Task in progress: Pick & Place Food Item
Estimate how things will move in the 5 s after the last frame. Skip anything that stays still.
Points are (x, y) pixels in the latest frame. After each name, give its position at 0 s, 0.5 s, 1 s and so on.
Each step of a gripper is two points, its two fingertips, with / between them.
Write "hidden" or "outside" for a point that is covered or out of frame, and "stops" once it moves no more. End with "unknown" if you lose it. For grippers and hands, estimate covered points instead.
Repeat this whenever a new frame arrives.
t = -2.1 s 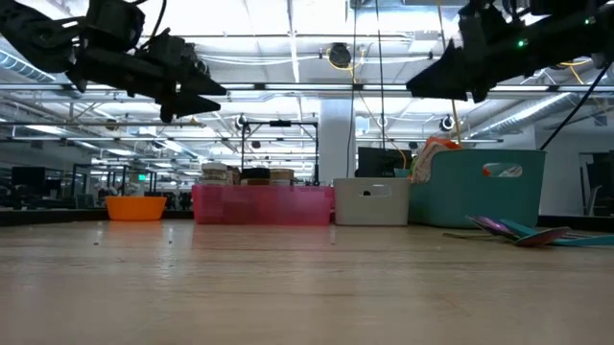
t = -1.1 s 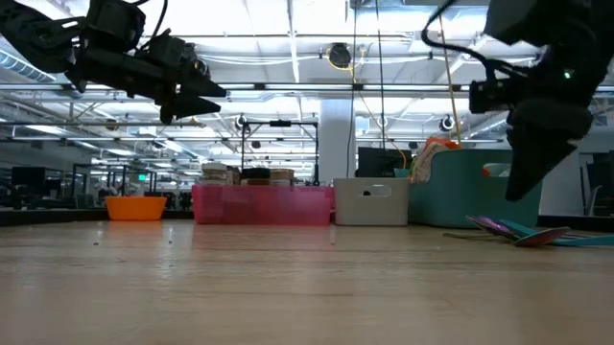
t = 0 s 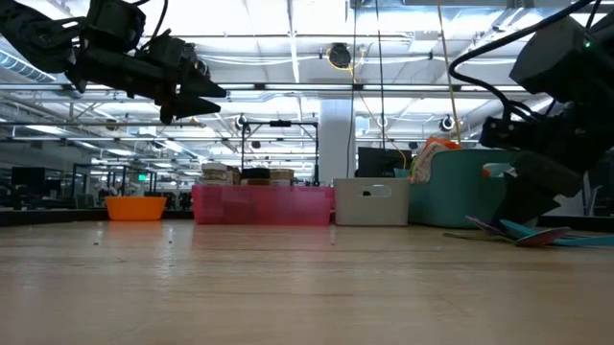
iridescent purple metal spoon: (526, 230) (524, 230) (524, 230) (495, 186) (464, 145) (427, 122) (400, 108) (397, 109) (397, 109) (408, 98) (389, 102)
robot's left gripper: (222, 108)/(227, 93) (222, 108)/(227, 93) (222, 108)/(227, 94) (222, 108)/(227, 94) (223, 104)/(229, 85) (253, 52)/(253, 27) (324, 60)/(330, 38) (348, 86)/(359, 67) (353, 85)/(363, 65) (356, 79)/(356, 78) (350, 86)/(350, 86)
robot's right gripper: (490, 221)/(495, 218) (480, 215)/(482, 213) (479, 214)/(481, 212) (474, 204)/(476, 203) (423, 119)/(424, 122) (398, 94)/(401, 97) (369, 91)/(375, 85) (364, 95)/(371, 89) stops

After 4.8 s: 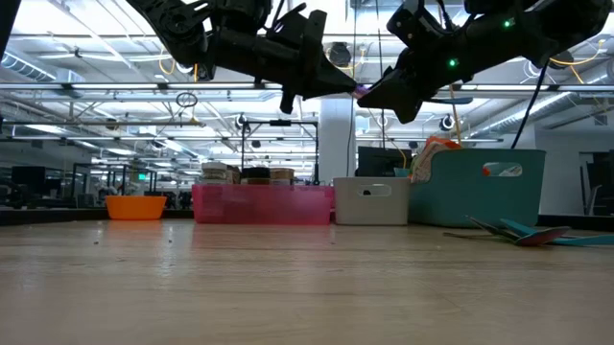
iridescent purple metal spoon: (408, 97) (361, 109) (356, 140) (355, 164) (366, 164) (348, 181) hidden hidden hidden hidden hidden
robot's left gripper: (354, 84)/(355, 83) (326, 78)/(326, 78) (332, 77)/(332, 77) (347, 132)/(347, 132) (361, 126)/(361, 126) (361, 125)/(362, 126) (350, 117)/(351, 118) (329, 95)/(330, 94) (279, 65)/(280, 63) (229, 39)/(229, 37) (210, 55)/(210, 53)
robot's right gripper: (365, 97)/(371, 90) (362, 89)/(373, 87) (376, 25)/(382, 33) (379, 29)/(384, 35) stops

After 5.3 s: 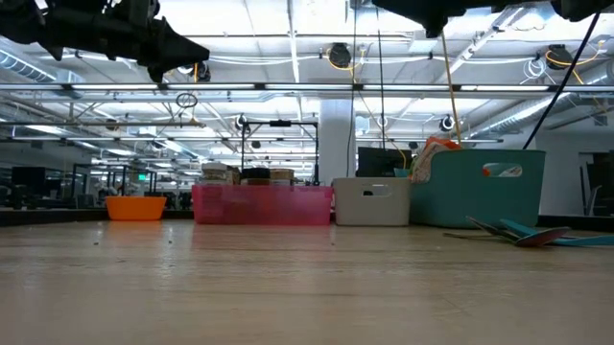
teal plastic spoon: (560, 237) (560, 237) (560, 237) (560, 237) (560, 237) (558, 237) (497, 200) (421, 152) (368, 121) (362, 115) (359, 111)
robot's left gripper: (210, 55)/(210, 53) (210, 56)/(210, 53) (210, 56)/(210, 53) (210, 56)/(210, 53) (210, 56)/(210, 53) (210, 56)/(210, 53) (210, 56)/(210, 53) (236, 80)/(238, 63) (295, 72)/(299, 50) (330, 78)/(338, 62) (331, 76)/(340, 64)
robot's right gripper: outside/(376, 10) (399, 50)/(397, 61) (520, 142)/(511, 151) (604, 218)/(584, 215) outside outside (537, 166)/(536, 166) (408, 108)/(408, 109) (367, 115)/(368, 115) (360, 108)/(361, 107) (359, 104)/(359, 104)

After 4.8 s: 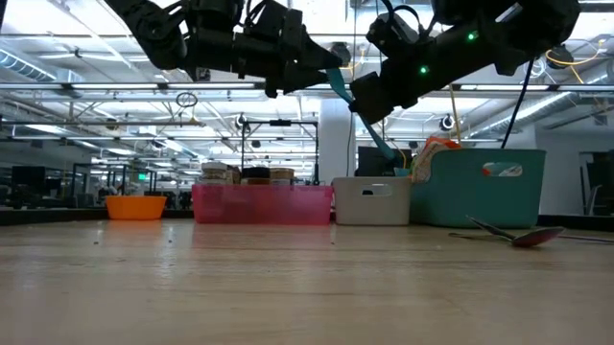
teal plastic spoon: (360, 112) (358, 109) (360, 124) (364, 144) (366, 158) (367, 165) (368, 171) hidden hidden hidden hidden
robot's left gripper: (329, 77)/(341, 63) (333, 73)/(336, 70) (328, 71)/(328, 70) (344, 66)/(344, 66) (362, 130)/(362, 130) (368, 133)/(368, 133) (364, 132)/(369, 133) (355, 126)/(367, 130) (311, 79)/(318, 74) (231, 79)/(235, 70) (178, 71)/(181, 57)
robot's right gripper: (359, 105)/(360, 104) (356, 103)/(357, 102) (350, 92)/(358, 93) (387, 44)/(395, 53) (402, 49)/(408, 58) (402, 48)/(408, 57) (402, 48)/(408, 57) (402, 48)/(408, 57) (402, 50)/(409, 58) (403, 50)/(409, 59) (412, 74)/(415, 82)

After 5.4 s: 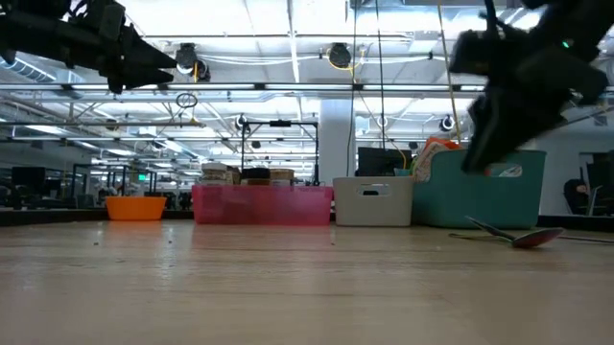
iridescent copper metal spoon: (537, 234) (537, 234) (537, 234) (537, 234) (480, 183) (423, 132) (380, 108) (375, 107) (375, 107) (369, 109) (363, 111)
robot's left gripper: (175, 78)/(178, 65) (176, 80)/(179, 67) (176, 80)/(179, 67) (176, 80)/(179, 67) (176, 79)/(179, 66) (185, 69)/(188, 51) (230, 56)/(232, 36) (292, 75)/(302, 62) (345, 74)/(359, 58) (346, 73)/(352, 67) (336, 62)/(336, 62)
robot's right gripper: (443, 128)/(438, 132) (526, 200)/(515, 197) (558, 237)/(550, 233) (562, 248)/(562, 248) (506, 187)/(506, 187) (418, 107)/(418, 107) (381, 99)/(381, 99) (371, 98)/(371, 98) (371, 98)/(371, 98) (371, 98)/(371, 98) (366, 88)/(368, 87)

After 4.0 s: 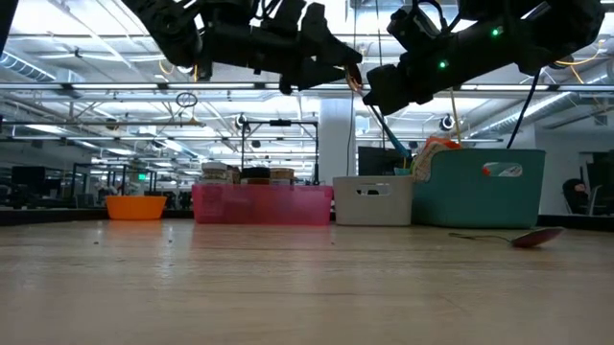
iridescent copper metal spoon: (375, 107) (369, 109) (363, 111) (357, 112) (367, 152) (370, 163) (361, 178) hidden hidden hidden hidden
robot's left gripper: (345, 74)/(359, 58) (346, 73)/(352, 67) (336, 62)/(336, 62) (345, 76)/(345, 76) (362, 128)/(363, 128) (365, 131)/(365, 131) (357, 130)/(367, 133) (358, 127)/(369, 131) (321, 95)/(327, 89) (272, 103)/(277, 93) (272, 108)/(276, 98)
robot's right gripper: (371, 98)/(371, 98) (371, 98)/(371, 98) (366, 88)/(368, 87) (388, 28)/(397, 38) (392, 38)/(400, 46) (392, 39)/(400, 47) (392, 39)/(400, 47) (392, 39)/(400, 47) (392, 41)/(400, 48) (397, 32)/(393, 48) (448, 170)/(448, 177)

